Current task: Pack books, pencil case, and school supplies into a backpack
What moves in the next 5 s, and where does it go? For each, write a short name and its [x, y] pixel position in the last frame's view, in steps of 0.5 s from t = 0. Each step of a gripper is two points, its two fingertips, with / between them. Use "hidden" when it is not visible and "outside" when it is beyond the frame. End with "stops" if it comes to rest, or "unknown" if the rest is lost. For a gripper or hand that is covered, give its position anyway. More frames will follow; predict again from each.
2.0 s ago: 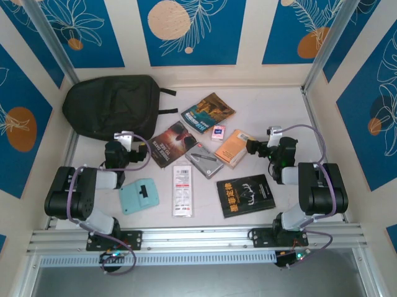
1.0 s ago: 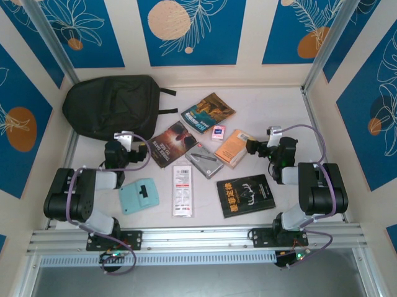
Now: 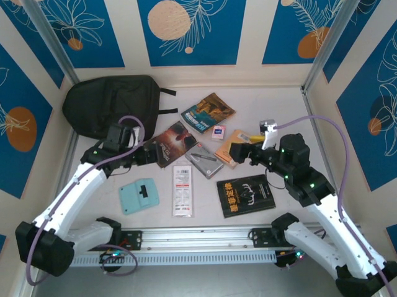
black backpack: [112, 108] [112, 108] [112, 108] [112, 108] [112, 106] [122, 106] [152, 111] [150, 99] [143, 89] [150, 97] [170, 121]
robot's left gripper: [125, 154]/[148, 147] [109, 151]/[129, 139] [104, 123]/[124, 114] [133, 114]/[147, 116] [134, 114]/[134, 114] [117, 97]/[117, 97] [149, 104]/[149, 104] [149, 101]/[149, 101] [114, 68]/[114, 68] [129, 72]/[129, 72] [197, 135]/[210, 138]
robot's right gripper: [234, 136]/[255, 134] [226, 151]/[245, 154] [222, 152]/[242, 155] [220, 153]/[240, 154] [221, 154]/[240, 155] [220, 154]/[238, 155] [231, 145]/[249, 151] [239, 146]/[256, 154] [238, 148]/[255, 156] [237, 149]/[253, 157] [257, 146]/[274, 157]

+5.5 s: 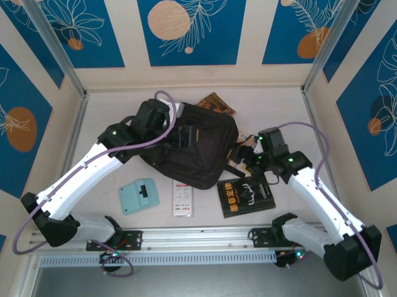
black backpack: [189, 144] [190, 144] [192, 143] [193, 142] [192, 142] [193, 141] [194, 140] [194, 140] [195, 140] [198, 139] [203, 135]
robot's left gripper: [164, 122]/[182, 122] [136, 147]/[152, 145] [130, 158]/[144, 155] [161, 148]/[174, 152] [164, 150]/[171, 153] [169, 153]/[169, 153] [170, 142]/[170, 142] [169, 147]/[169, 147] [162, 146]/[162, 146] [159, 148]/[159, 148] [164, 145]/[164, 145]
robot's right gripper: [234, 153]/[246, 163] [220, 166]/[226, 169] [234, 157]/[235, 157] [238, 147]/[248, 150] [240, 148]/[249, 152] [242, 146]/[251, 149] [235, 155]/[244, 165] [229, 159]/[237, 172] [238, 160]/[238, 161] [245, 155]/[245, 155] [254, 139]/[262, 145]

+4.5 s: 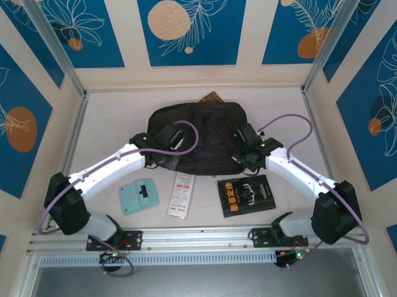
black backpack: [198, 139] [203, 135] [207, 131] [209, 136] [211, 142] [213, 147] stops
robot's left gripper: [159, 148]/[159, 148] [164, 145]/[164, 145] [174, 124]/[174, 124] [198, 154]/[198, 154] [198, 156]/[198, 156] [198, 157]/[198, 157] [192, 156]/[192, 156] [180, 154]/[180, 154] [181, 154]/[181, 154] [183, 155]/[185, 155] [187, 153]/[200, 156]
robot's right gripper: [245, 155]/[246, 155] [254, 139]/[262, 145] [260, 133]/[272, 144] [240, 155]/[251, 167] [234, 165]/[244, 177] [233, 162]/[238, 170] [239, 166]/[239, 167] [245, 166]/[246, 166] [243, 163]/[244, 164] [239, 164]/[240, 164] [236, 164]/[237, 165]

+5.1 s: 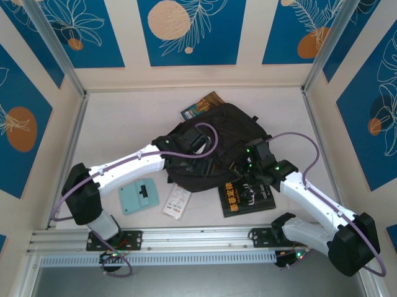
black backpack: [216, 147] [215, 148] [214, 148] [215, 147] [218, 146] [220, 144] [224, 142] [228, 139] [232, 139] [236, 141] [241, 142]
robot's left gripper: [187, 154]/[200, 156] [185, 155]/[200, 158] [195, 161]/[199, 161] [197, 164]/[197, 164] [190, 154]/[190, 154] [185, 152]/[185, 152] [173, 149]/[173, 149] [188, 144]/[188, 144] [213, 150]/[213, 150] [208, 159]/[208, 159] [198, 154]/[198, 154]
robot's right gripper: [236, 164]/[237, 165] [236, 165]/[236, 166] [236, 166]/[236, 166] [236, 166]/[237, 167] [239, 164]/[240, 164] [241, 159]/[242, 160] [250, 159]/[251, 160] [253, 147]/[265, 157] [249, 157]/[257, 171] [242, 171]/[244, 175] [245, 173]/[245, 173]

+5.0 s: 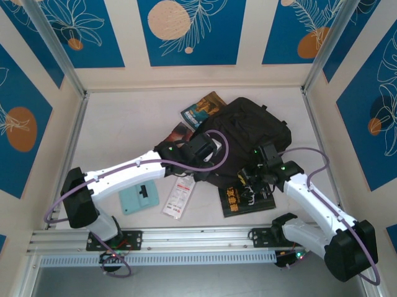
robot's left gripper: [198, 154]/[198, 154] [189, 150]/[189, 150] [179, 148]/[179, 148] [168, 148]/[173, 148] [158, 151]/[175, 149] [165, 155]/[180, 147] [166, 146]/[179, 139] [177, 142]/[187, 139] [184, 143]/[184, 143] [190, 142]/[190, 142] [183, 138]/[183, 138]
robot's right gripper: [245, 173]/[245, 173] [248, 172]/[248, 173] [249, 172]/[250, 172] [249, 171]/[249, 171] [248, 171]/[249, 171] [247, 169]/[247, 170] [245, 169]/[246, 170] [244, 169]/[244, 170] [244, 170]/[244, 170] [246, 170]/[247, 171] [253, 162]/[253, 162]

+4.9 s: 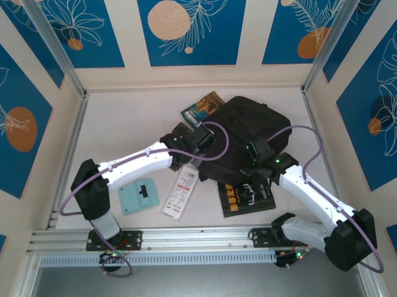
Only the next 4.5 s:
black backpack: [241, 139] [240, 129] [223, 123] [210, 130] [207, 135] [207, 136] [207, 136] [208, 136] [208, 133] [210, 131]
teal and brown book: [207, 111] [203, 112] [198, 114] hidden [196, 115] [196, 115] [196, 115] [196, 115] [196, 115] hidden
robot's left gripper: [183, 139]/[183, 139] [189, 135]/[189, 135] [196, 109]/[196, 109] [200, 146]/[200, 146] [197, 148]/[197, 148] [196, 150]/[196, 150] [193, 152]/[193, 152] [186, 155]/[186, 155] [183, 150]/[183, 150] [201, 142]/[201, 142]
robot's right gripper: [250, 166]/[251, 166] [260, 149]/[260, 150] [251, 140]/[252, 140] [245, 139]/[246, 139] [254, 131]/[265, 140] [233, 153]/[241, 166] [237, 164]/[237, 165] [241, 165]/[241, 165] [244, 158]/[245, 158] [250, 125]/[260, 134]

